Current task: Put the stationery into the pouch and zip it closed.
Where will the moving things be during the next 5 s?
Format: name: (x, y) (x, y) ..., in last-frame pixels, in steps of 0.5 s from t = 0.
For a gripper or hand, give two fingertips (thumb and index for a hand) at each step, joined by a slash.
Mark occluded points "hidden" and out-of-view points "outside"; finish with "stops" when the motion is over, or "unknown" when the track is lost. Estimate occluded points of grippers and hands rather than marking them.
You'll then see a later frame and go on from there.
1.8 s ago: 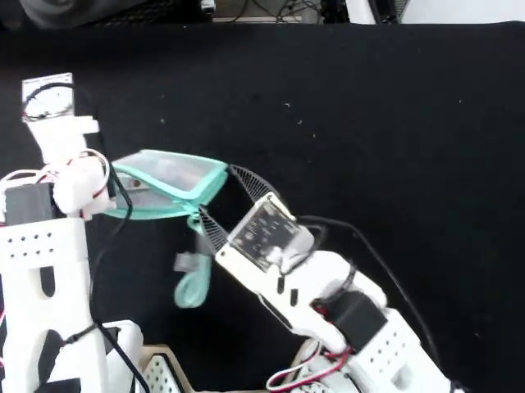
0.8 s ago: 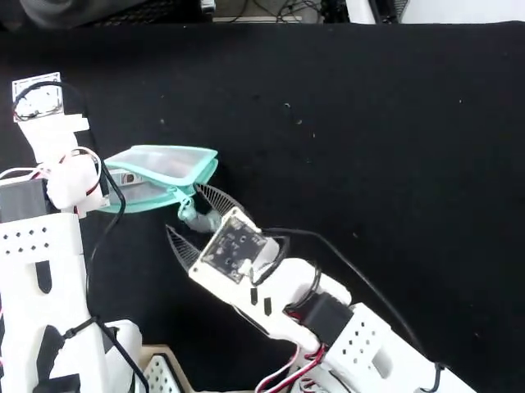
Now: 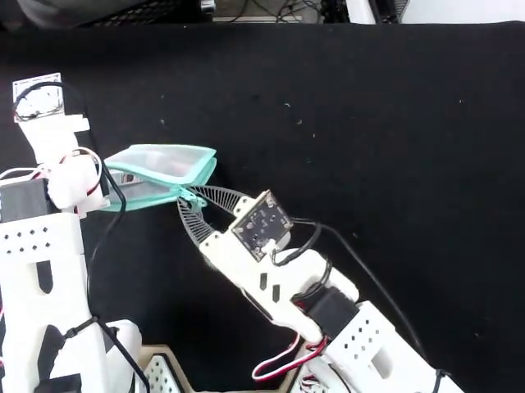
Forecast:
translucent teal zipper pouch: (153, 176) (154, 177) (155, 177) (155, 178) (154, 177) (154, 177) (153, 175) (153, 171) (138, 151) (147, 155) (166, 156)
left gripper: (101, 179)/(105, 184) (102, 179)/(106, 184) (102, 179)/(106, 184) (102, 179)/(106, 184) (101, 179)/(105, 184) (100, 179)/(104, 184) (100, 179)/(104, 184) (99, 178)/(103, 183) (96, 153)/(100, 159) (76, 140)/(121, 147) (71, 160)/(129, 155)
right gripper: (178, 196)/(187, 188) (184, 203)/(191, 194) (190, 209)/(196, 201) (190, 210)/(196, 203) (186, 208)/(192, 202) (183, 205)/(188, 200) (194, 192)/(200, 188) (197, 183)/(203, 178) (184, 144)/(189, 135) (174, 128)/(179, 121) (170, 116)/(177, 109)

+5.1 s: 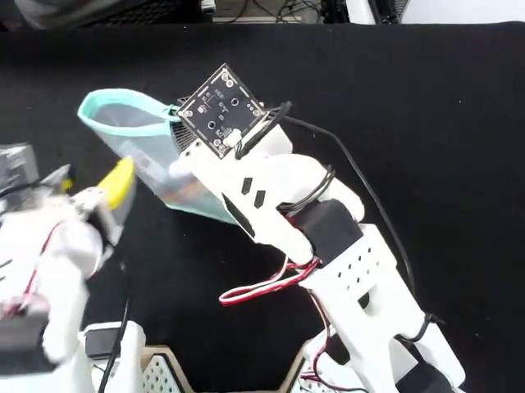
translucent teal zipper pouch: (170, 156) (171, 168) (157, 170) (164, 163) (164, 163) (165, 164) (164, 163) (153, 164) (138, 170) (145, 174) (139, 177)
left gripper: (71, 165)/(130, 157) (100, 156)/(144, 160) (75, 167)/(129, 156) (82, 174)/(150, 188) (128, 177)/(184, 198) (113, 160)/(168, 177) (111, 150)/(159, 165) (128, 150)/(150, 161) (121, 152)/(137, 155) (119, 149)/(155, 163) (118, 144)/(137, 148)
right gripper: (170, 114)/(176, 106) (135, 160)/(141, 151) (134, 156)/(139, 148) (145, 134)/(151, 125) (145, 134)/(152, 125) (147, 133)/(154, 124) (147, 133)/(154, 124) (146, 133)/(153, 124) (146, 133)/(153, 124) (146, 133)/(153, 124) (143, 136)/(150, 127)

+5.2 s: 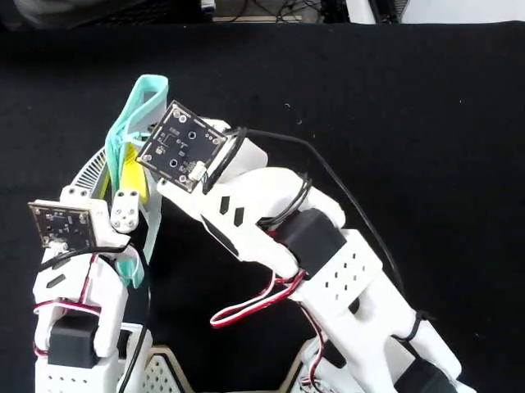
translucent teal zipper pouch: (137, 178) (135, 178) (134, 178) (134, 178) (138, 178) (141, 179) (145, 176) (149, 174) (149, 173) (150, 175) (153, 177)
left gripper: (117, 142)/(130, 142) (115, 143)/(129, 145) (114, 144)/(128, 145) (113, 143)/(127, 145) (118, 145)/(132, 145) (122, 144)/(135, 144) (126, 144)/(138, 144) (131, 145)/(141, 145) (131, 147)/(144, 147) (132, 155)/(148, 156) (135, 165)/(152, 168)
right gripper: (142, 137)/(148, 128) (139, 137)/(146, 128) (137, 139)/(144, 130) (133, 145)/(139, 136) (132, 149)/(138, 141) (141, 141)/(148, 133) (150, 127)/(156, 119) (158, 111)/(164, 104) (160, 117)/(166, 109) (160, 143)/(166, 135) (158, 167)/(165, 159)

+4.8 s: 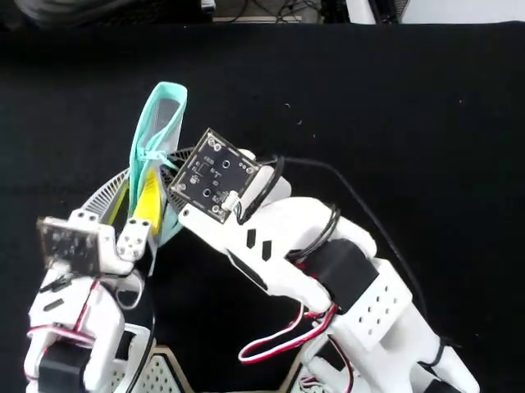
translucent teal zipper pouch: (153, 177) (153, 178) (165, 169) (181, 156) (197, 144) (196, 140) (196, 140) (196, 140) (196, 140) (197, 140) (205, 143)
left gripper: (135, 165)/(153, 168) (135, 164)/(151, 168) (132, 167)/(145, 170) (128, 170)/(138, 172) (125, 174)/(131, 174) (102, 170)/(132, 170) (126, 177)/(154, 179) stops
right gripper: (161, 165)/(167, 156) (155, 171)/(161, 163) (168, 146)/(175, 139) (186, 113)/(193, 107) (204, 80)/(211, 75) (227, 103)/(235, 97) (283, 111)/(290, 106) (284, 114)/(291, 108) (288, 115)/(295, 109) (291, 106)/(298, 101) (279, 85)/(286, 79)
human hand: outside outside outside outside outside outside outside (322, 391)/(292, 388) (340, 391)/(313, 383) (354, 391)/(327, 391) outside

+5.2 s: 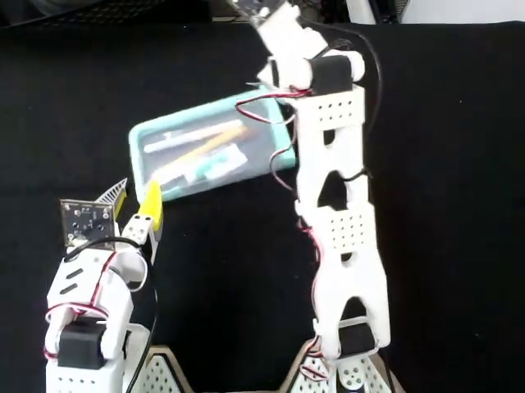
translucent teal zipper pouch: (212, 146) (203, 142) (198, 143) (194, 145) (190, 165) (164, 196) (174, 168) (165, 169) (149, 180) (164, 212) (175, 221)
left gripper: (127, 179)/(155, 179) (130, 177)/(157, 179) (119, 179)/(148, 179) (108, 181)/(140, 179) (61, 179)/(93, 169) (42, 179)/(74, 165) (89, 174)/(120, 165) (92, 181)/(138, 178) (80, 191)/(147, 194) (113, 196)/(176, 214) (124, 198)/(184, 220)
right gripper: (266, 76)/(273, 70) (226, 51)/(233, 43) (205, 34)/(214, 23) (184, 18)/(194, 4) (165, 5)/(179, 1) (135, 2)/(151, 0) (107, 1)/(123, 0) (113, 17)/(125, 7) (126, 38)/(135, 16) (167, 79)/(174, 52) (171, 88)/(178, 63)

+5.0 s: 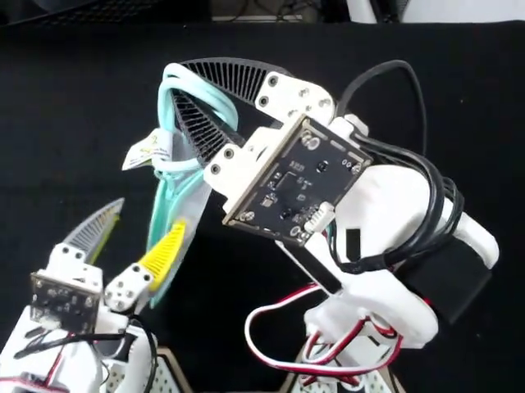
translucent teal zipper pouch: (175, 221) (168, 216) (161, 211) (162, 216) stops
left gripper: (124, 198)/(184, 220) (138, 197)/(175, 208) (152, 196)/(166, 196) (153, 204)/(165, 203) (157, 203)/(169, 206) (160, 200)/(172, 208) (165, 198)/(175, 209) (165, 198)/(176, 210) (163, 198)/(174, 209) stops
right gripper: (171, 88)/(178, 63) (203, 76)/(210, 56) (235, 63)/(241, 49) (267, 83)/(275, 74) (284, 83)/(291, 73) (298, 77)/(304, 67) (307, 50)/(313, 41) (315, 52)/(321, 42) (282, 93)/(288, 83) (227, 150)/(233, 138) (241, 217)/(247, 207)

